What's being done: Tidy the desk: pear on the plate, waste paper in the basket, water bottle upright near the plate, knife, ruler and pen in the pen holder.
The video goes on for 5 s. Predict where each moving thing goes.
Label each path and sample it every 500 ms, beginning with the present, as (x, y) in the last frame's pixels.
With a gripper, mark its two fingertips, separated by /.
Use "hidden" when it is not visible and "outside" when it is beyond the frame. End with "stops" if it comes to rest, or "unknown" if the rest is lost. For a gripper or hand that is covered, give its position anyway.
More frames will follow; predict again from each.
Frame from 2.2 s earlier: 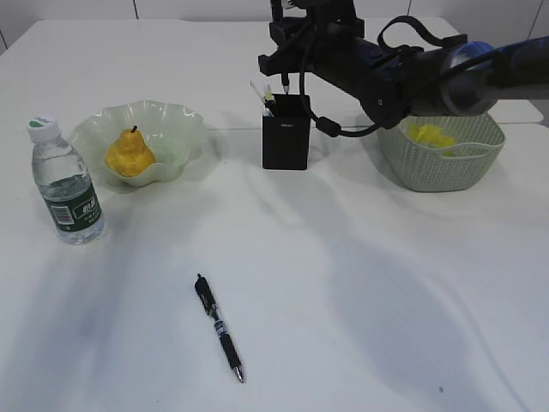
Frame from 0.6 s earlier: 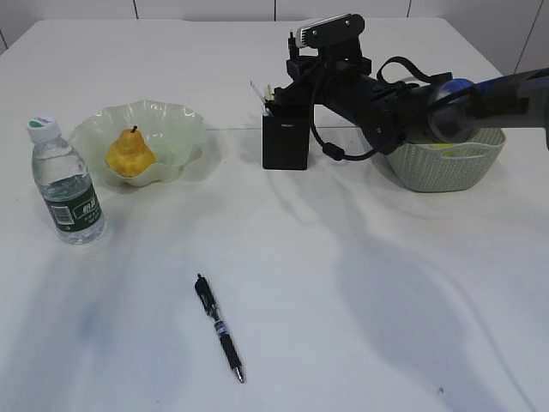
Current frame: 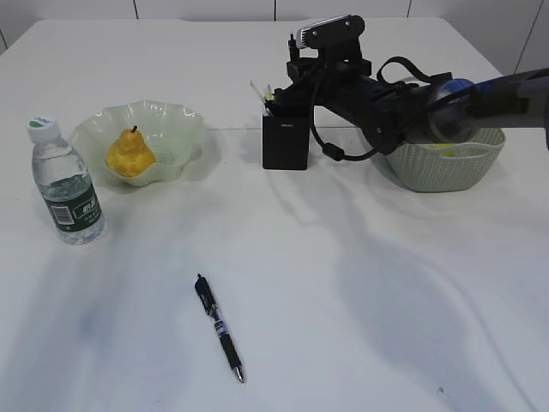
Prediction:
black click pen: (296, 82) (293, 117) (293, 117) (293, 117) (293, 117) hidden hidden hidden hidden hidden hidden
robot's right gripper: (293, 69)/(300, 66) (290, 73)/(305, 69) (295, 53)/(310, 50) (281, 61)/(297, 56) (283, 77)/(299, 71) (266, 123)/(283, 116) (242, 162)/(260, 154) (233, 205)/(254, 199) (212, 242)/(235, 236) (215, 283)/(237, 276) (207, 287)/(235, 281)

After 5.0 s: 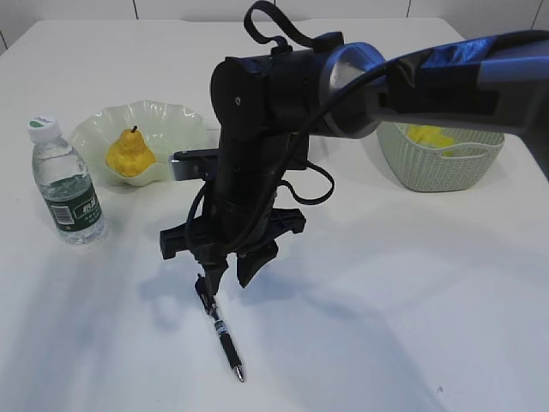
robot's right gripper: (209, 288)/(235, 281) (198, 279)/(226, 272) (195, 285)/(223, 278) (192, 295)/(219, 288) (192, 297)/(220, 290) (195, 293)/(222, 285) (192, 288)/(219, 281) (190, 285)/(216, 277) (192, 290)/(218, 282) (196, 291)/(221, 282) (205, 293)/(230, 282)

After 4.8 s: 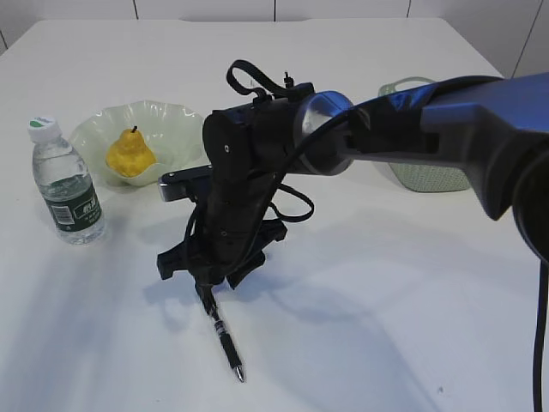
black click pen: (220, 327) (220, 328) (220, 329) (220, 329) (220, 329) (221, 329) (222, 329) (223, 329) (224, 329) (226, 327) (227, 318)
robot's right gripper: (199, 292)/(225, 282) (204, 294)/(230, 283) (196, 302)/(221, 290) (196, 301)/(221, 289) (189, 295)/(214, 283) (189, 301)/(215, 290) (198, 305)/(223, 294) (214, 317)/(239, 304) (207, 318)/(230, 308) (213, 314)/(222, 310) (213, 310)/(220, 307)

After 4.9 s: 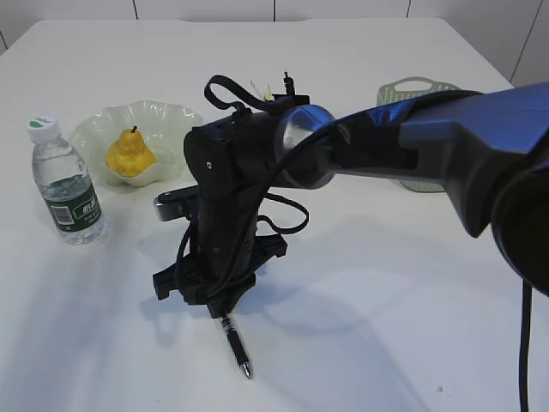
black click pen: (227, 325) (226, 282) (226, 269) (226, 215) (231, 185) (235, 147) (252, 105) (261, 66) (274, 20) (280, 17) (282, 29)
robot's right gripper: (213, 311)/(221, 308) (212, 269)/(219, 266) (212, 255)/(219, 252) (212, 194)/(218, 191) (213, 168)/(220, 165) (218, 123)/(224, 119) (234, 79)/(240, 76) (247, 30)/(253, 28) outside outside outside

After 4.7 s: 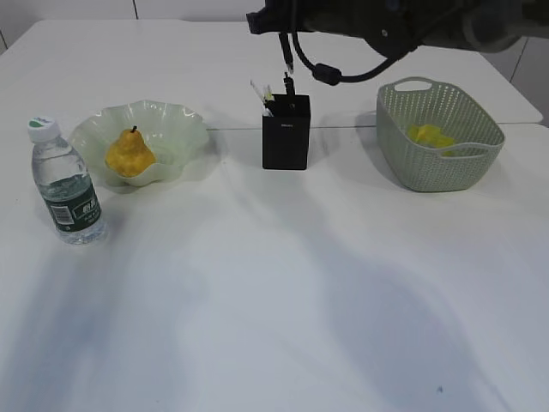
black click pen: (281, 25) (283, 31) (284, 38) (285, 45) (286, 56) (287, 71) (287, 83) (287, 88) (288, 106) (290, 119) (290, 119)
robot's right gripper: outside outside (269, 22)/(274, 20) (281, 34)/(286, 32) (286, 43)/(291, 41) (287, 63)/(291, 61) (287, 70)/(292, 68) (287, 76)/(292, 74) (286, 77)/(293, 73) (285, 71)/(295, 67) (298, 38)/(308, 33)

